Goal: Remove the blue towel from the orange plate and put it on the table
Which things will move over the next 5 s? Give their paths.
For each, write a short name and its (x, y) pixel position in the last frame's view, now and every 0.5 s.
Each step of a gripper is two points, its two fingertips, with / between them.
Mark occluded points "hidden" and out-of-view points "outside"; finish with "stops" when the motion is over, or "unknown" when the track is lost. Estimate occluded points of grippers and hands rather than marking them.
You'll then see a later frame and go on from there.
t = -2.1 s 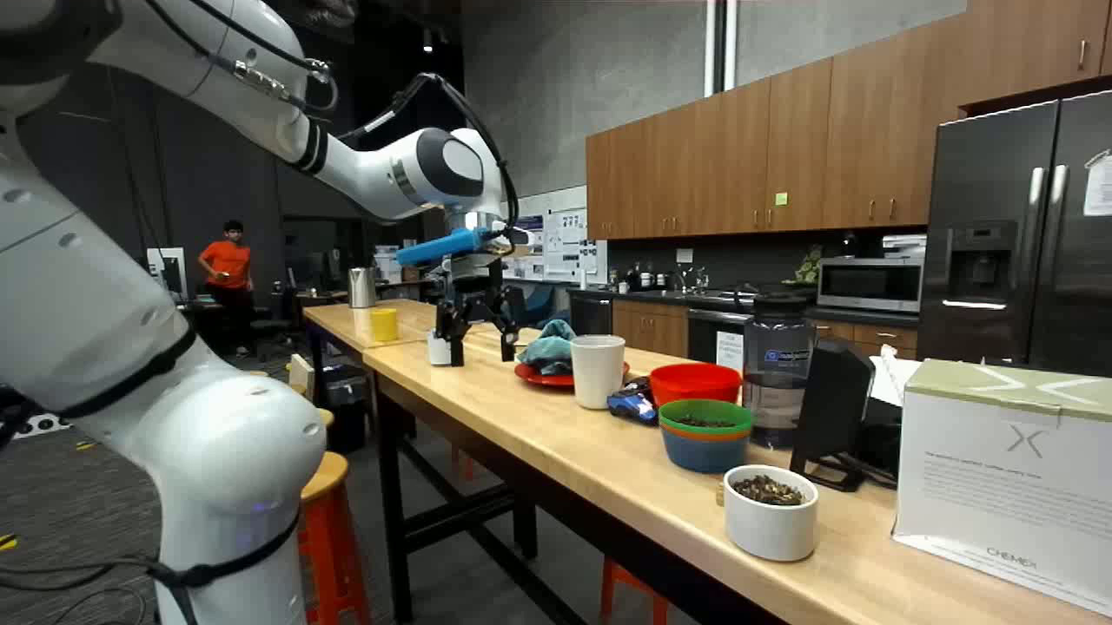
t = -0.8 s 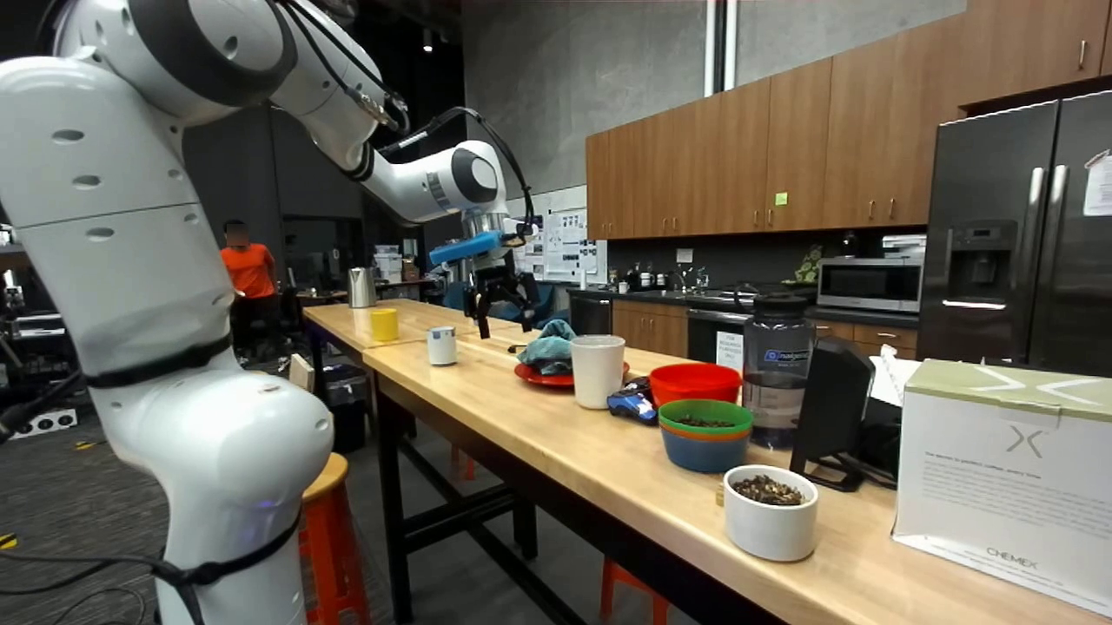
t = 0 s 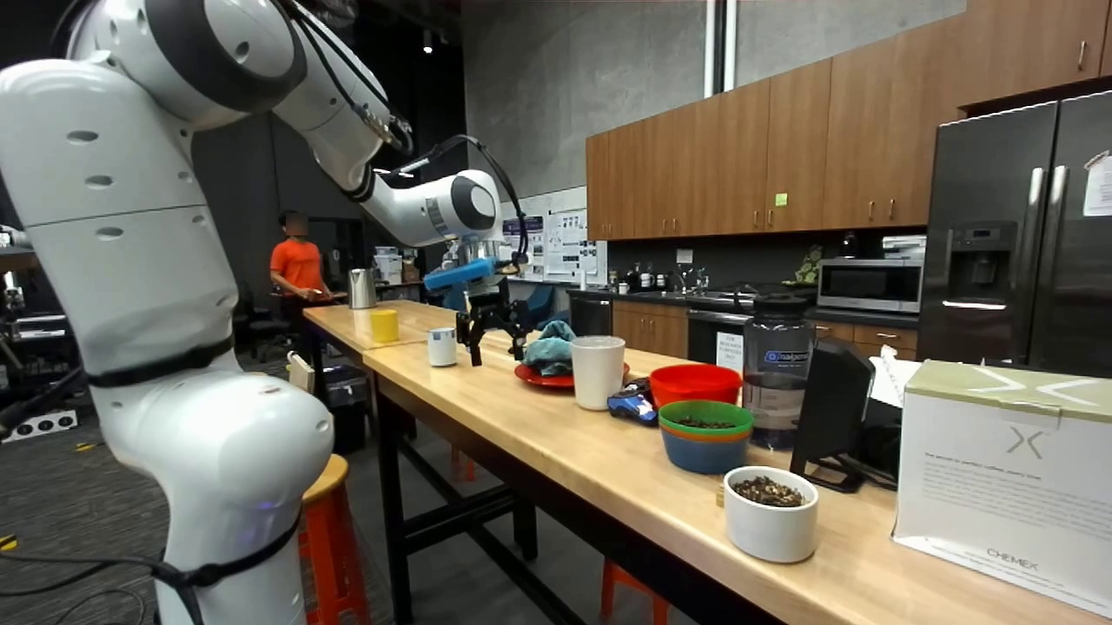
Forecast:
gripper: (518, 362)/(480, 367) (521, 373)/(487, 376) (556, 329)/(526, 331) (561, 324)/(531, 327) (561, 325)/(531, 328) (560, 326)/(530, 329) (561, 330)/(531, 332) (560, 335)/(530, 337) stops

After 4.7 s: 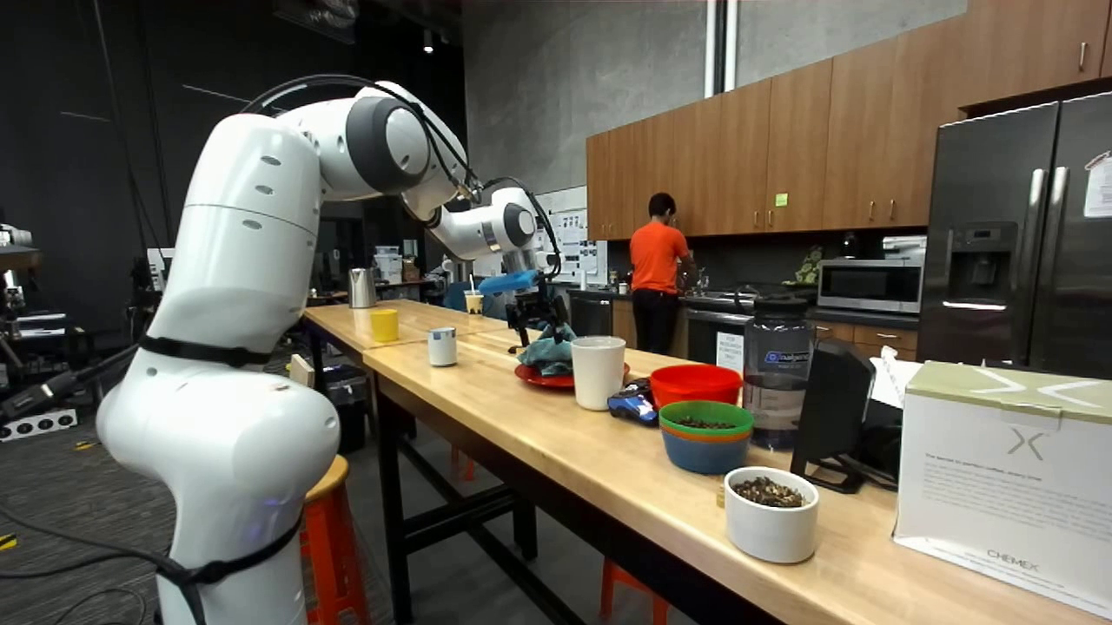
gripper: (558, 343)/(528, 345) (557, 344)/(527, 346) (562, 346)/(532, 348) (566, 345)/(537, 347) (566, 345)/(537, 347) (564, 348)/(539, 350) (556, 353)/(548, 353) (554, 352)/(551, 352) (553, 341)/(550, 341) (550, 335)/(546, 335) (544, 328)/(540, 328)

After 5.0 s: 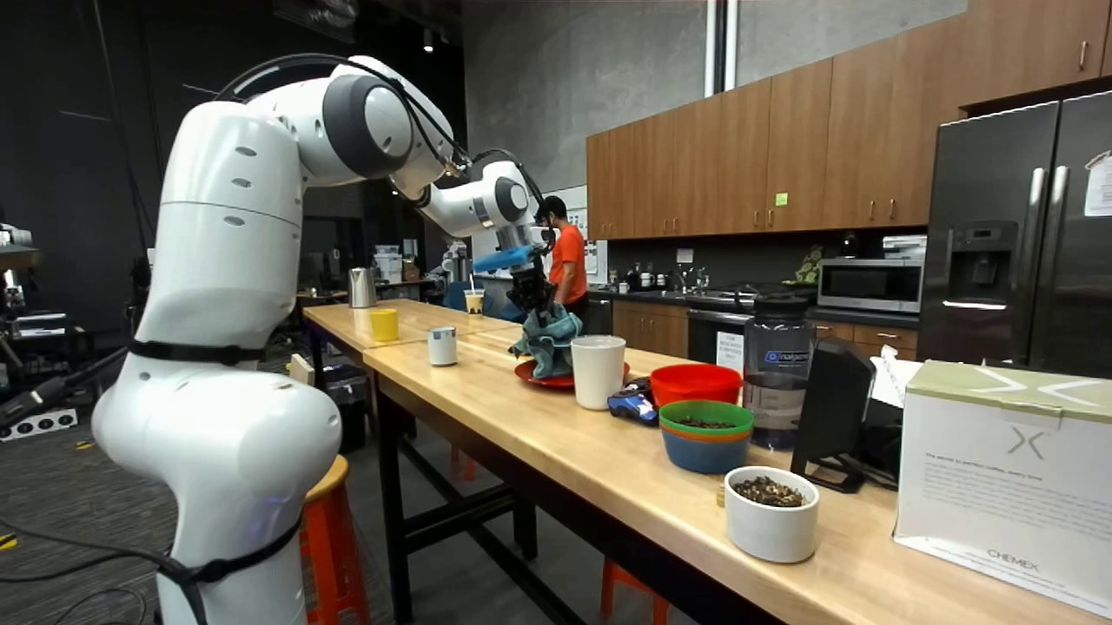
blue towel: (547, 340) (544, 340) (533, 356) stops
gripper: (544, 328)/(540, 328) (538, 327)/(534, 327) (536, 329)/(524, 330) (538, 328)/(520, 330) (538, 328)/(520, 330) (538, 328)/(520, 330) (538, 328)/(520, 330) (538, 328)/(520, 330) (538, 328)/(520, 330) (539, 330)/(515, 333) (536, 338)/(503, 342)

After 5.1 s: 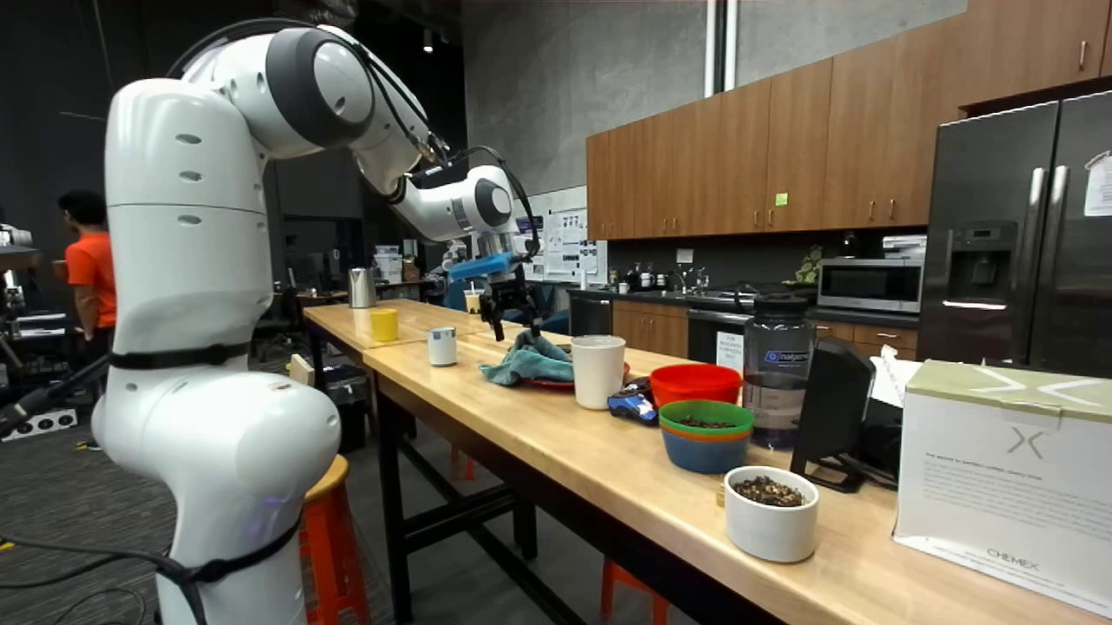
gripper: (536, 337)/(503, 341) (533, 332)/(499, 336) (532, 334)/(498, 338) (531, 341)/(497, 344) (527, 357)/(492, 361) (536, 354)/(501, 360) (552, 342)/(518, 352) (522, 346)/(489, 348) (508, 344)/(475, 343) (512, 359)/(477, 356) (526, 341)/(487, 335)

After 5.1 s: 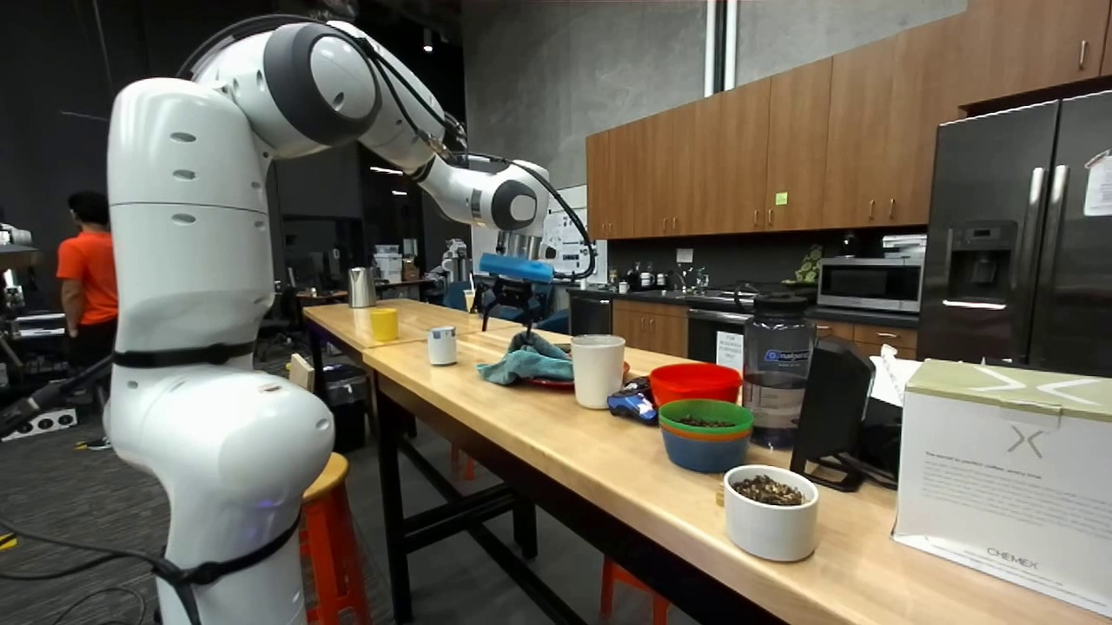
gripper: (526, 339)/(486, 332) (519, 341)/(480, 331) (538, 359)/(499, 352) (546, 365)/(510, 362) (553, 355)/(519, 355) (554, 354)/(521, 354) (555, 353)/(522, 353) (551, 354)/(524, 353) (544, 358)/(529, 357) stops

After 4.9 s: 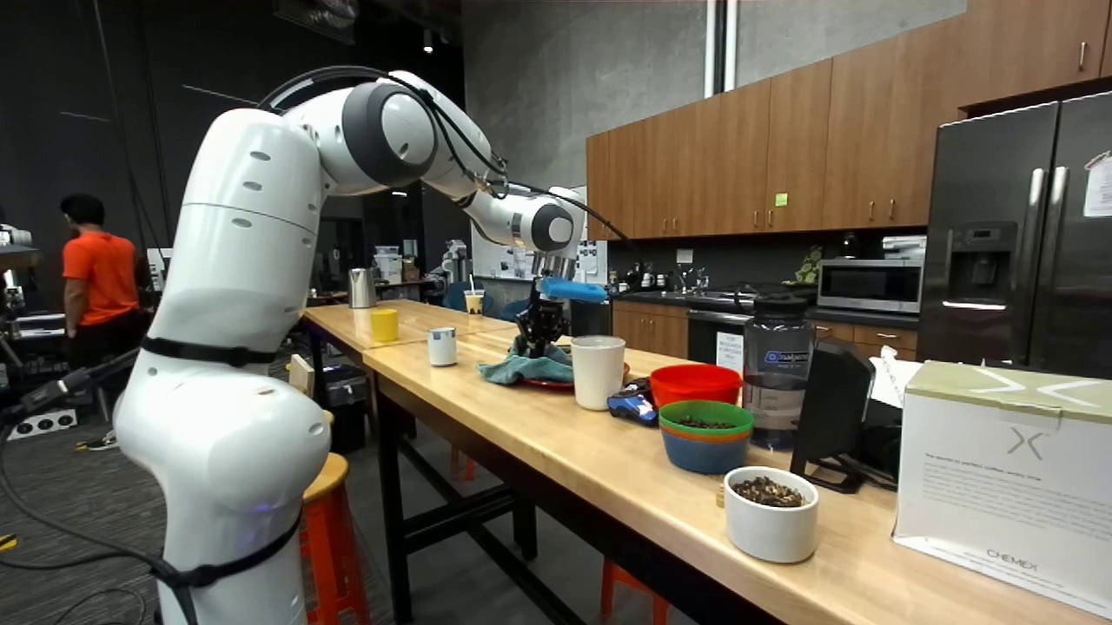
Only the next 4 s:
blue towel: (528, 366) (528, 366) (531, 365) (533, 364) (533, 363) (523, 373) (523, 388) stops
gripper: (538, 359)/(533, 359) (537, 359)/(533, 359) (535, 357)/(533, 357) (540, 346)/(539, 346) (539, 343)/(538, 343) (522, 351)/(519, 350) (524, 354)/(510, 351) stops

